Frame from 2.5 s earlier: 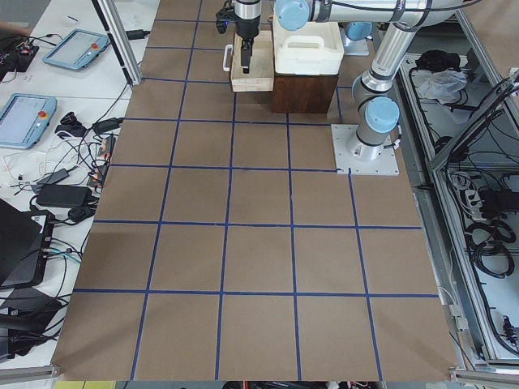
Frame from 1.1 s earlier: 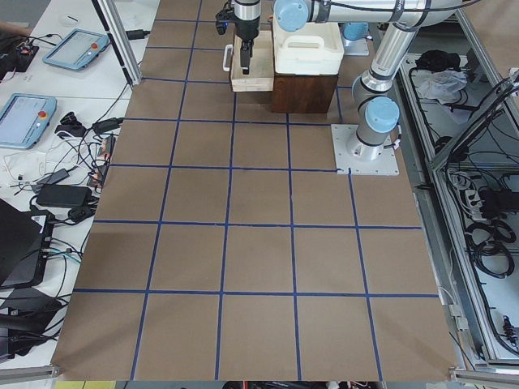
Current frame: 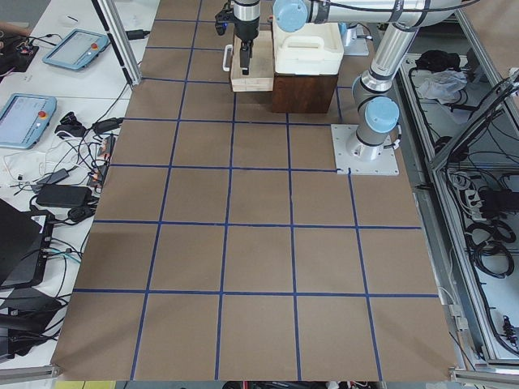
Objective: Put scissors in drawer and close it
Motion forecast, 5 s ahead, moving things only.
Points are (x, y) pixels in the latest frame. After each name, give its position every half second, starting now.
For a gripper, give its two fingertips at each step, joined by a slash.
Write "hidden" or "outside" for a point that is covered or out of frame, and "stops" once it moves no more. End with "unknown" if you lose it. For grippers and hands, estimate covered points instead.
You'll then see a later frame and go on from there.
robot's right gripper: outside outside outside (285, 1)/outside (284, 4)/(270, 1) (284, 4)/(269, 2) (282, 4)/(268, 2) (280, 6)/(267, 5) (279, 6)/(267, 5) stops

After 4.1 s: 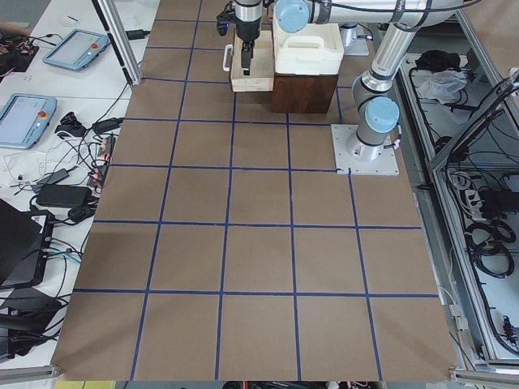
robot's right gripper: (279, 6)/(267, 5) (278, 6)/(268, 5) (276, 6)/(270, 5) outside outside outside outside outside (248, 15)/(241, 15) (250, 36)/(243, 36) (252, 50)/(246, 50)

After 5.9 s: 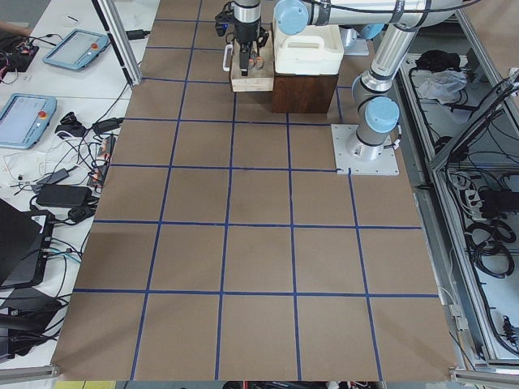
robot's left gripper: (245, 77)/(248, 60) (245, 76)/(248, 60) (245, 77)/(248, 61) (245, 77)/(247, 61) (244, 78)/(247, 62) (243, 81)/(245, 65) (238, 86)/(240, 69) (224, 82)/(225, 65) (212, 76)/(214, 61) (210, 79)/(212, 65) (213, 83)/(215, 69)
robot's right gripper: (256, 54)/(249, 55) (257, 54)/(251, 55) (263, 52)/(246, 54) (260, 44)/(240, 43) (254, 15)/(235, 9) outside outside outside outside outside outside

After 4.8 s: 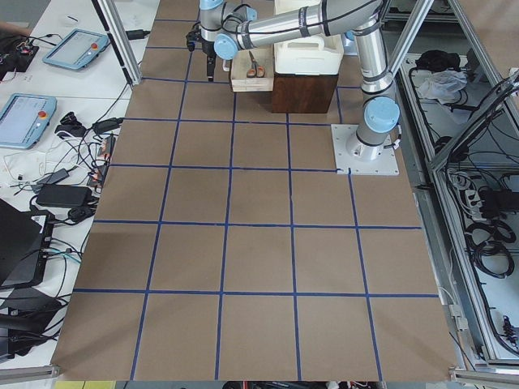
orange-handled scissors: (255, 66) (255, 66) (256, 66) (257, 66) (260, 66) (262, 66) (264, 66) (264, 66) (265, 66) (268, 66) (271, 66)
wooden drawer with white handle: (252, 62) (253, 62) (254, 62) (255, 62) (258, 62) (261, 62) (264, 62) (264, 62) (265, 62) (268, 62) (271, 62)
robot's left gripper: (212, 81)/(213, 68) (217, 84)/(218, 70) (222, 82)/(222, 69) (224, 78)/(224, 65) (227, 78)/(227, 64) (231, 77)/(230, 64) (232, 77)/(231, 64) (232, 79)/(229, 66) (235, 78)/(232, 66) (240, 77)/(236, 64) (246, 79)/(242, 67)

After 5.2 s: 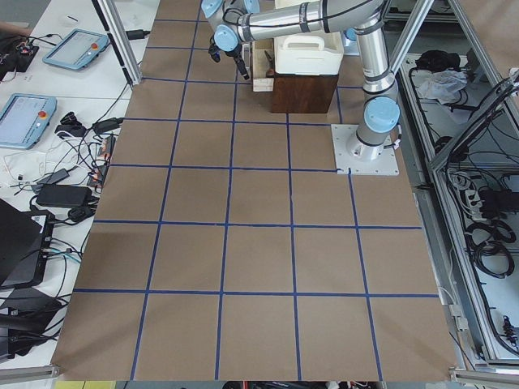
wooden drawer with white handle: (272, 62) (273, 62) (274, 62) (276, 62) (279, 62) (283, 62) (286, 62) (288, 62) stops
robot's left gripper: (248, 79)/(243, 68) (250, 78)/(245, 67) (247, 80)/(242, 69) (250, 80)/(245, 69) (254, 77)/(248, 67) (258, 76)/(253, 66) (263, 77)/(258, 67) (266, 77)/(260, 67) (268, 77)/(262, 68) (269, 77)/(263, 68) (261, 74)/(255, 64)

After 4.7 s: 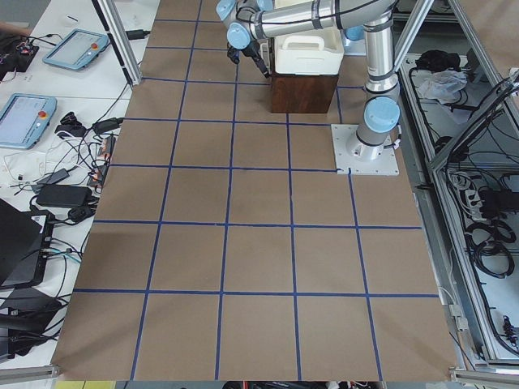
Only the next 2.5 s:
robot's left gripper: (269, 77)/(263, 68) (255, 72)/(249, 62) (236, 68)/(232, 54) (219, 72)/(219, 57) (220, 71)/(223, 54) (227, 71)/(230, 54)

